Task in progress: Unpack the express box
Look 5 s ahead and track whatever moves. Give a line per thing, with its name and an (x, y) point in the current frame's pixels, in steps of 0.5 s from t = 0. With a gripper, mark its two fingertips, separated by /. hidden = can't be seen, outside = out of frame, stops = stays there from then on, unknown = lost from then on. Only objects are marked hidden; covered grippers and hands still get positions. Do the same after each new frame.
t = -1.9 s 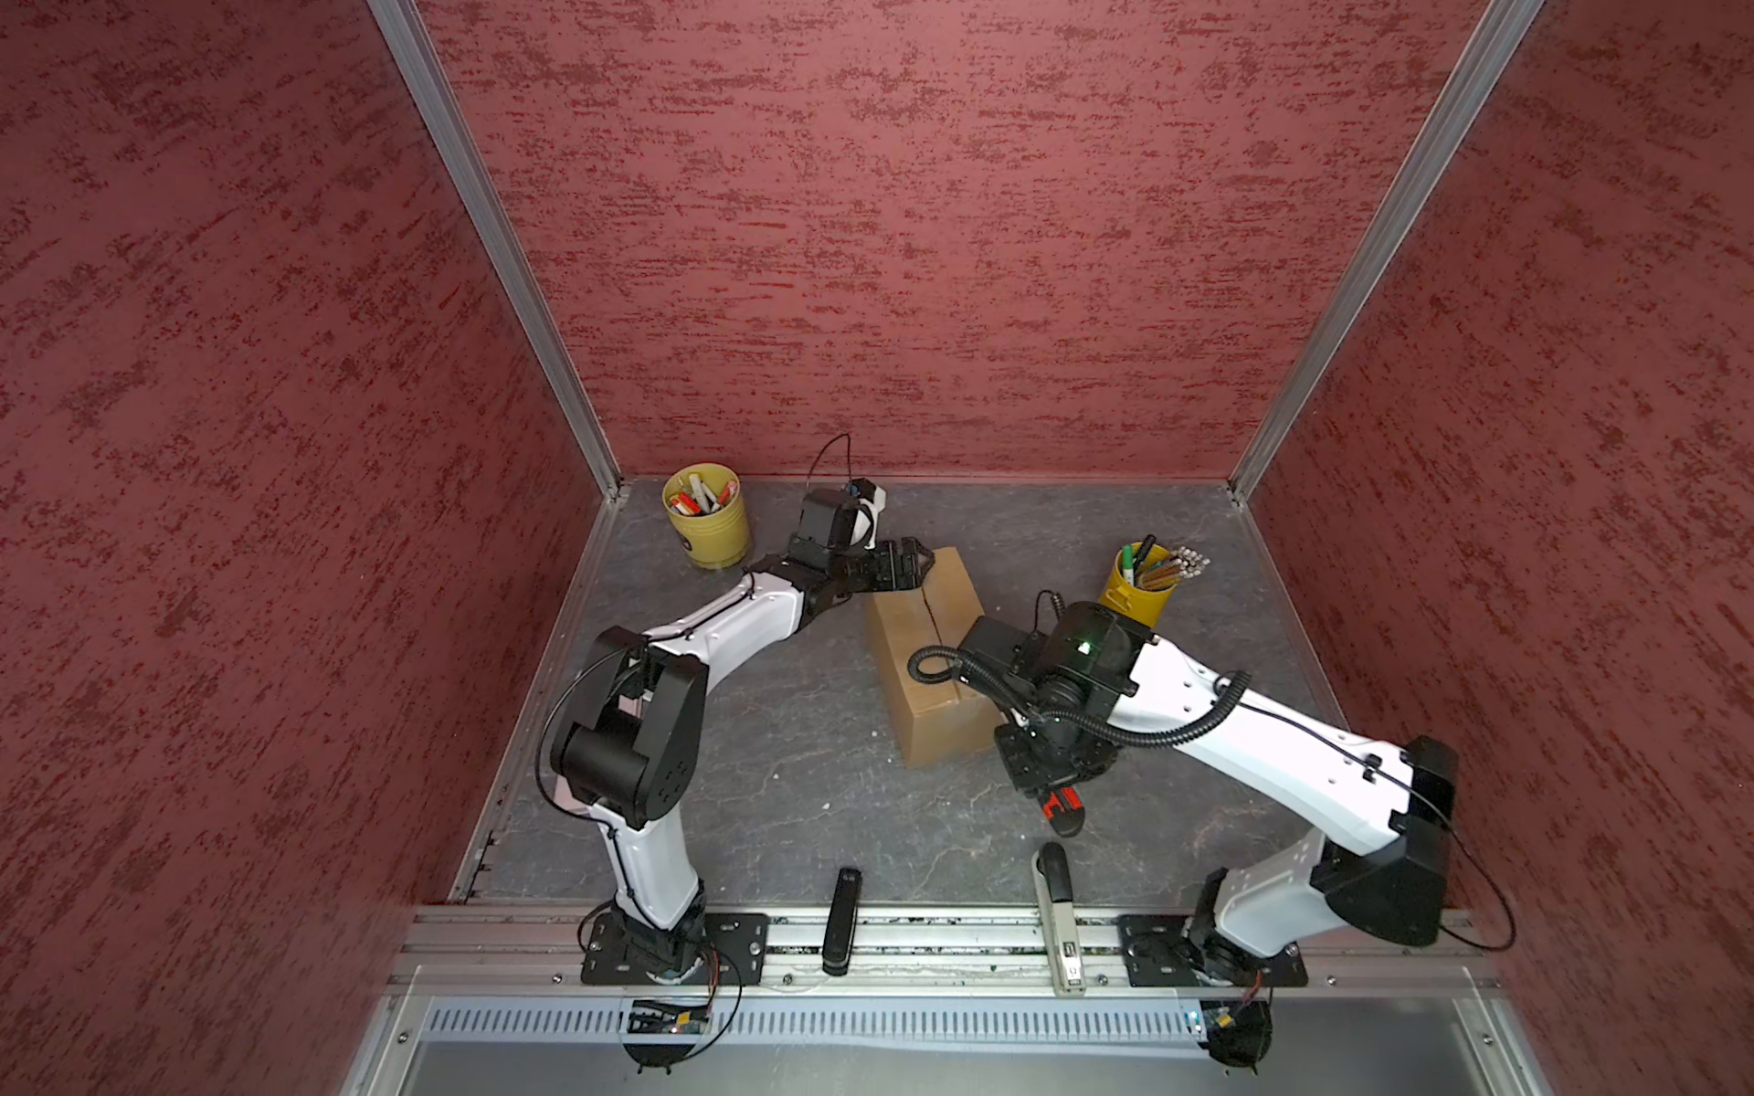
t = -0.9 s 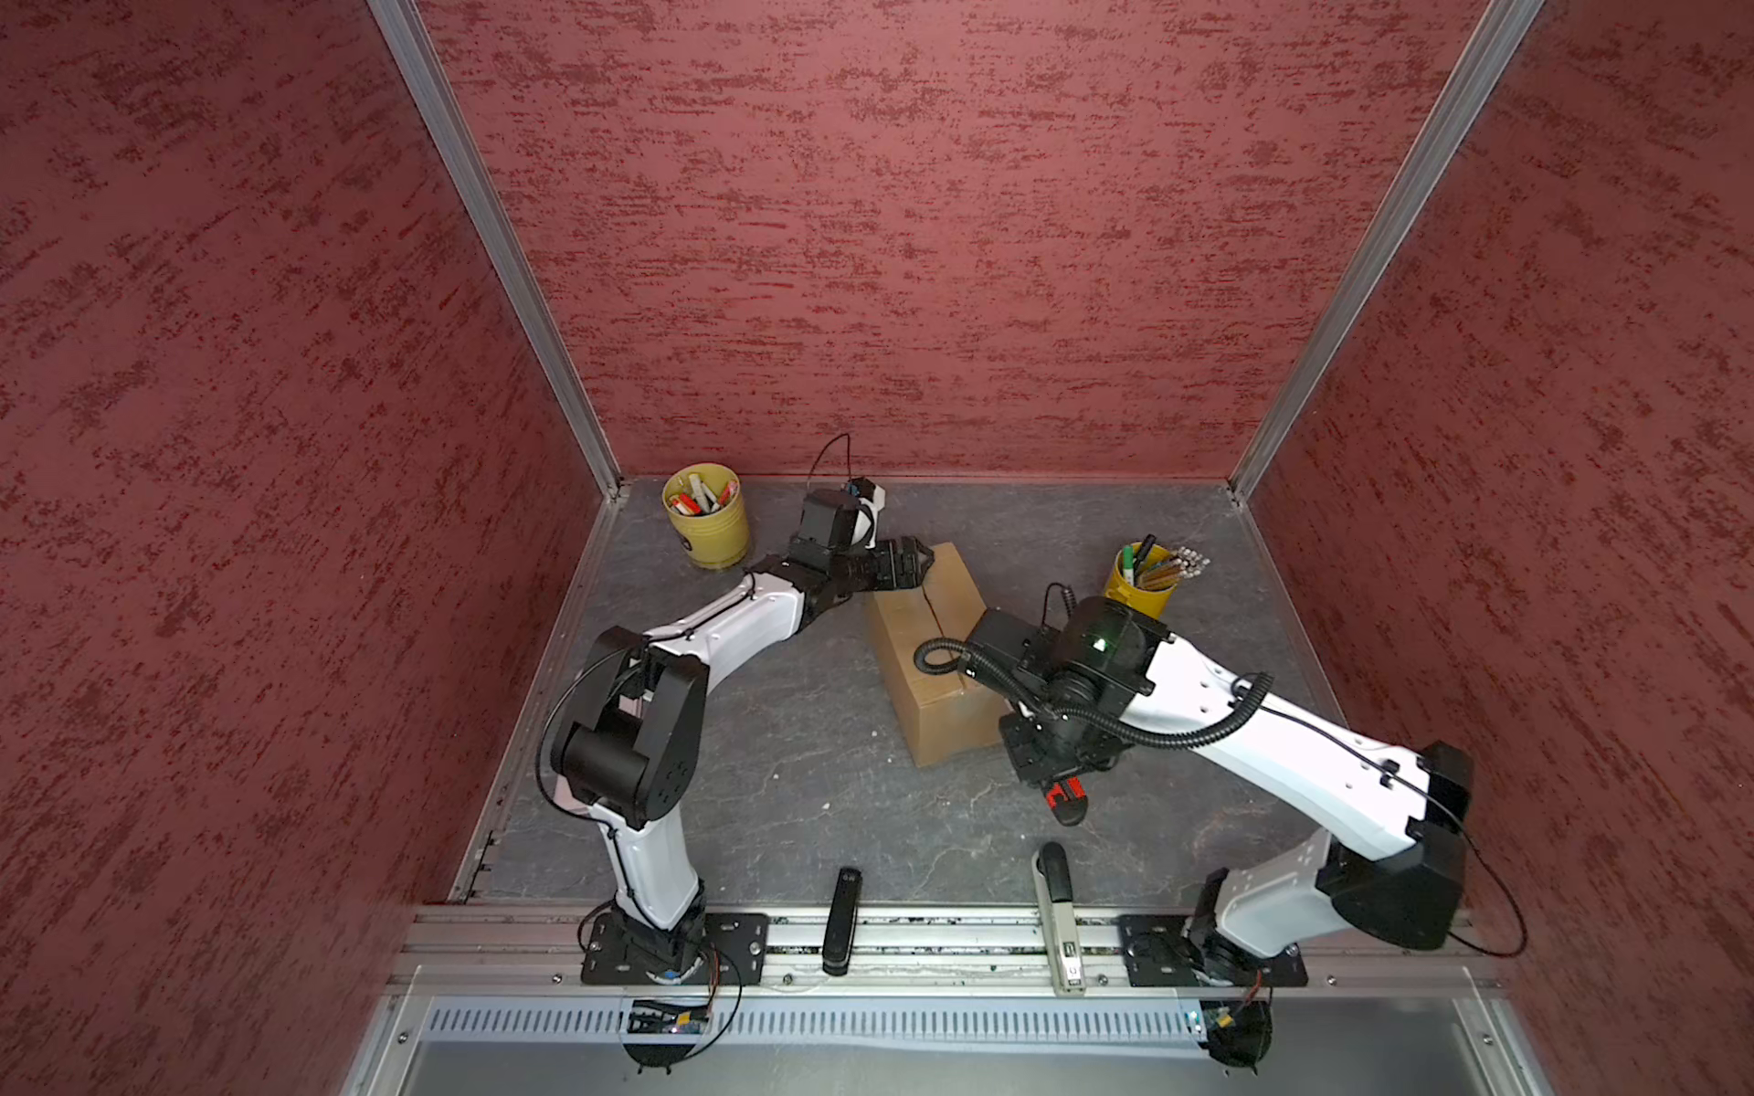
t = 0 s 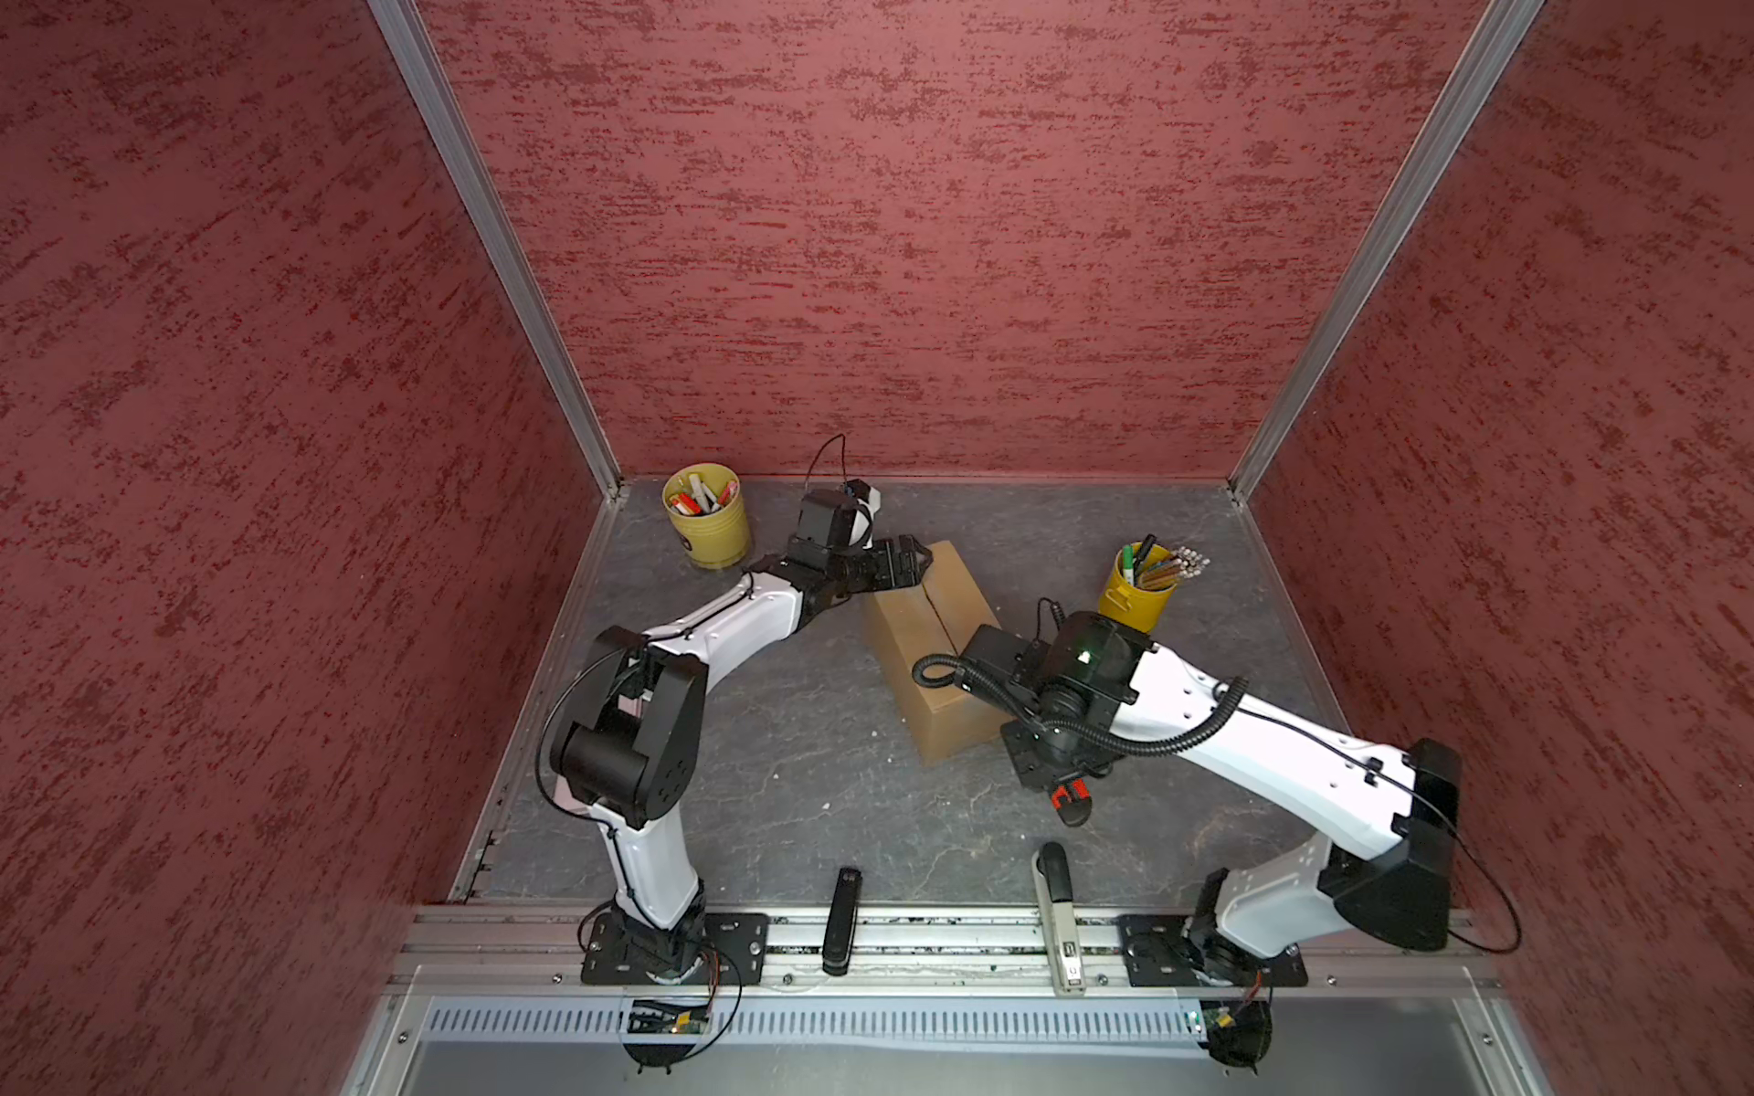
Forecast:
red and black utility knife: (1052, 767) (1051, 771) (1050, 773) (1049, 772) (1045, 769) (1037, 763) (1034, 762) (1033, 762) (1025, 753) stops
robot's left gripper: (881, 565)/(931, 558) (877, 565)/(926, 555) (877, 554)/(926, 543) (877, 559)/(926, 547) (876, 558)/(925, 547) (869, 550)/(919, 537) (843, 549)/(895, 536) (826, 618)/(876, 609) (843, 685)/(882, 680) (865, 695)/(905, 692) (869, 693)/(909, 690)
robot's right gripper: (1038, 773)/(1066, 762) (1037, 776)/(1064, 766) (1033, 771)/(1060, 760) (1033, 769)/(1059, 758) (1028, 767)/(1054, 754) (1024, 764)/(1050, 751) (1019, 759)/(1044, 746) (1019, 758)/(1044, 746) (1011, 754)/(1036, 741) stops

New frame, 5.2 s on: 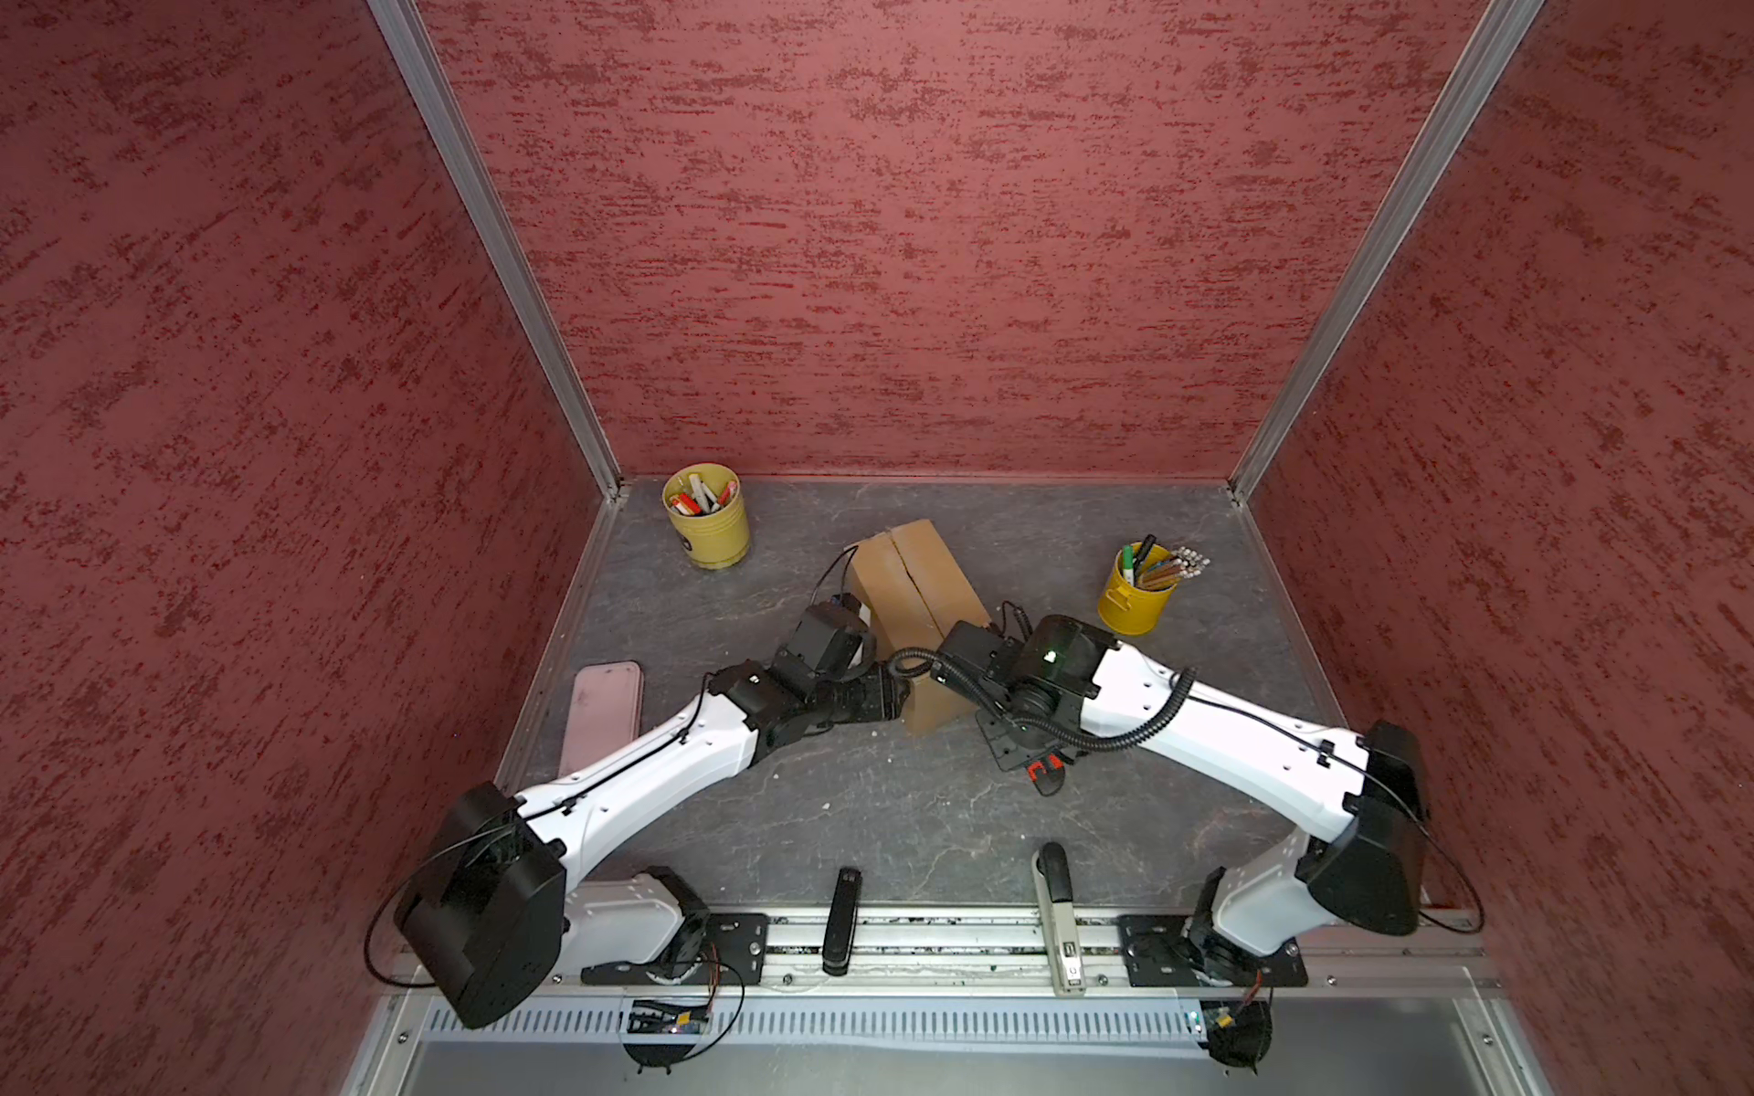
brown cardboard box: (924, 622) (924, 622) (924, 622) (924, 622) (922, 619) (929, 619) (938, 619) (940, 617) (949, 614) stops
robot's left gripper: (870, 692)/(909, 689) (869, 688)/(909, 685) (870, 688)/(910, 685) (872, 688)/(913, 686) (878, 690)/(919, 688) (843, 661)/(894, 654) (839, 634)/(884, 625) (849, 631)/(881, 624) (869, 631)/(900, 625) stops

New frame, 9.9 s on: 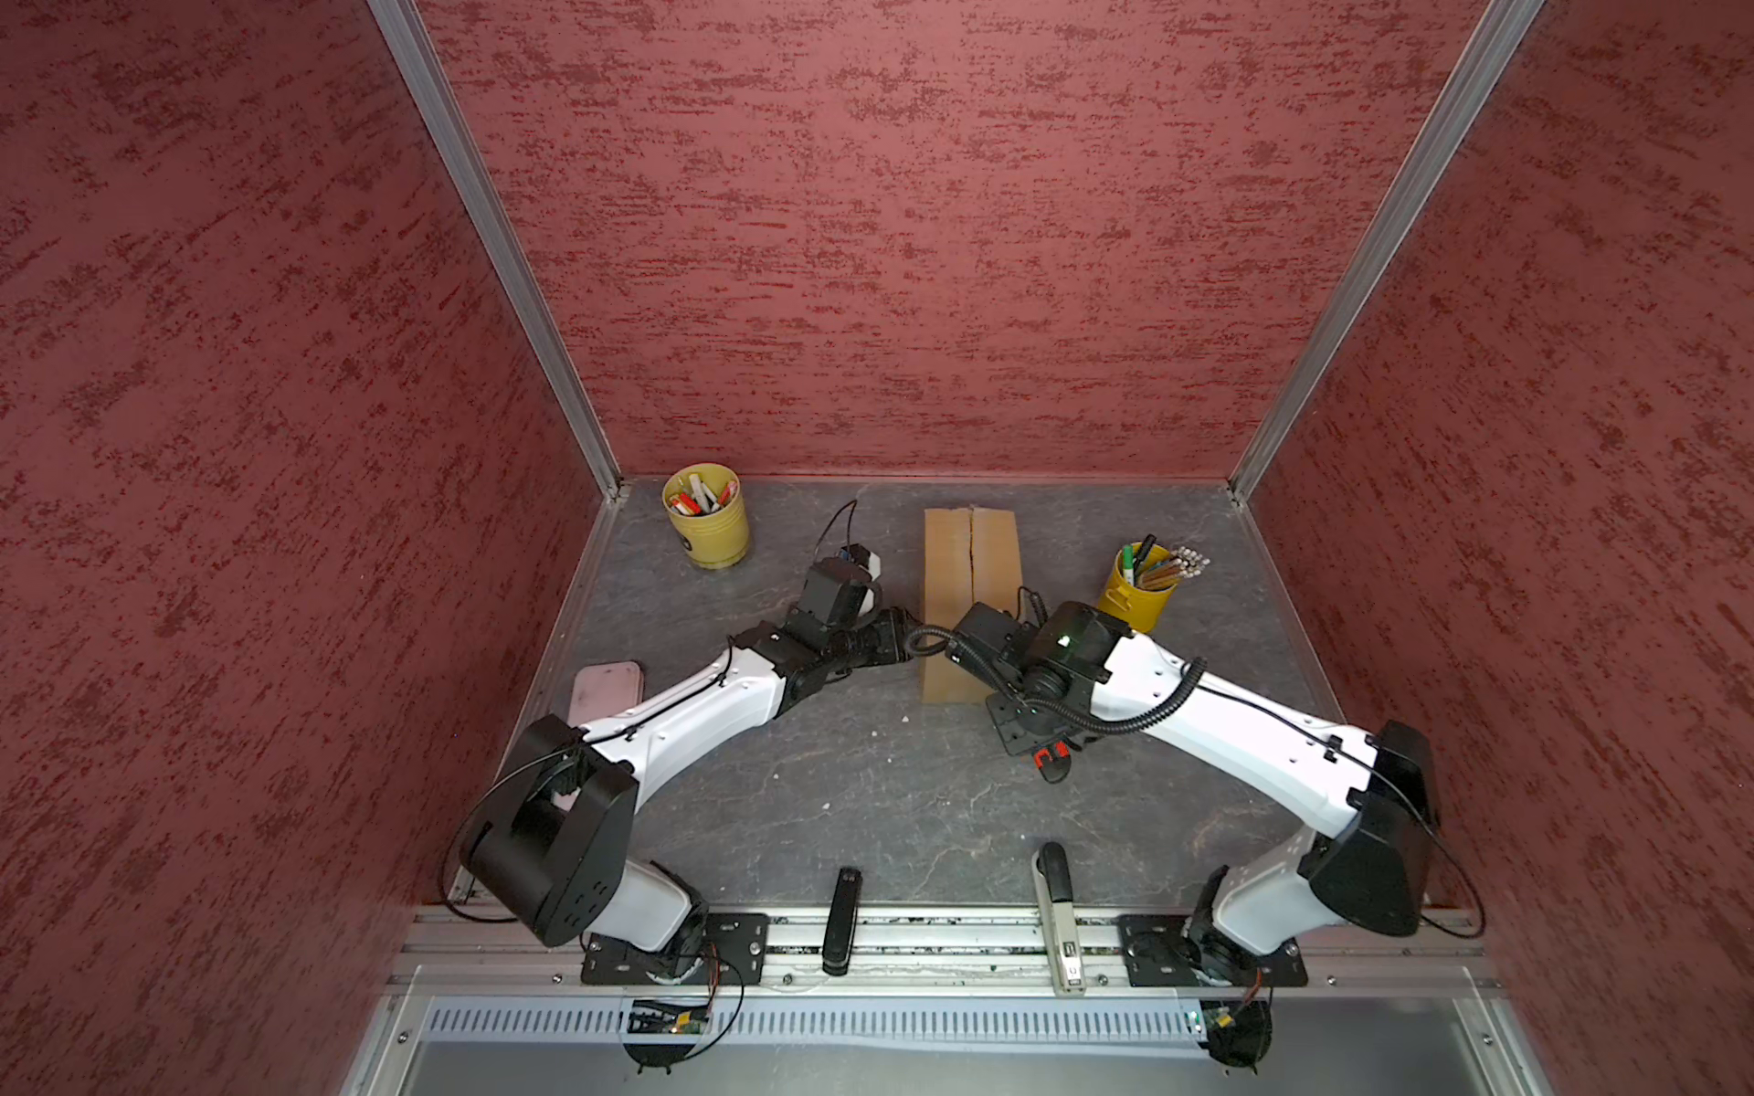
red and black utility knife: (1030, 729) (1039, 729) (1042, 729) (1052, 732) (1061, 729) stops
robot's left gripper: (887, 633)/(922, 629) (888, 634)/(923, 630) (888, 633)/(923, 629) (890, 630)/(926, 626) (901, 633)/(940, 628) (911, 628)/(952, 623) (911, 628)/(952, 623) (911, 629)/(952, 624) (912, 639)/(953, 635) (921, 647)/(963, 644) (924, 647)/(966, 645)
robot's right gripper: (1022, 731)/(1048, 720) (1034, 730)/(1060, 719) (1037, 729)/(1063, 719) (1048, 729)/(1075, 720) stops

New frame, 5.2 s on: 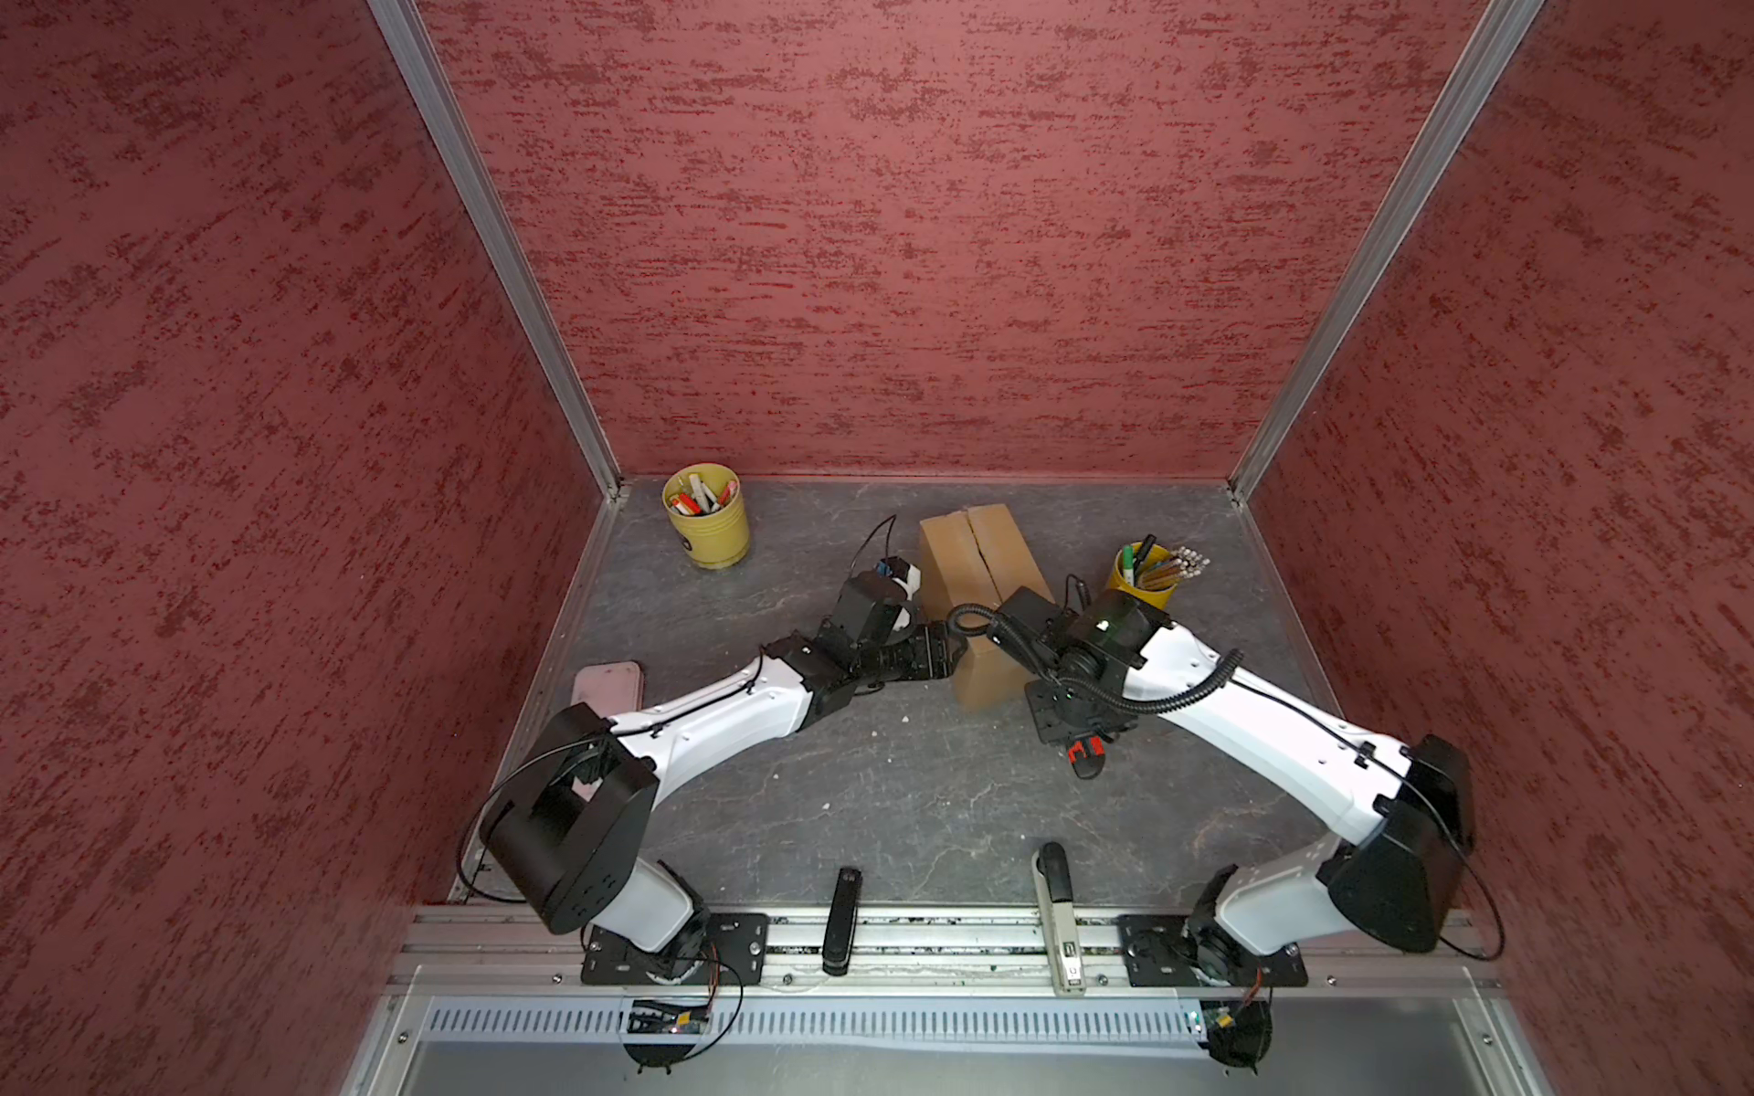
red and black utility knife: (1069, 721) (1067, 719) (1064, 718) (1065, 715) (1067, 719) (1070, 732) (1073, 744) (1074, 754) stops
robot's right gripper: (1060, 726)/(1087, 719) (1057, 727)/(1084, 719) (1053, 726)/(1080, 718) (1050, 720)/(1077, 713) (1052, 719)/(1080, 712) (1056, 738)/(1083, 731) (1058, 750)/(1086, 744) stops

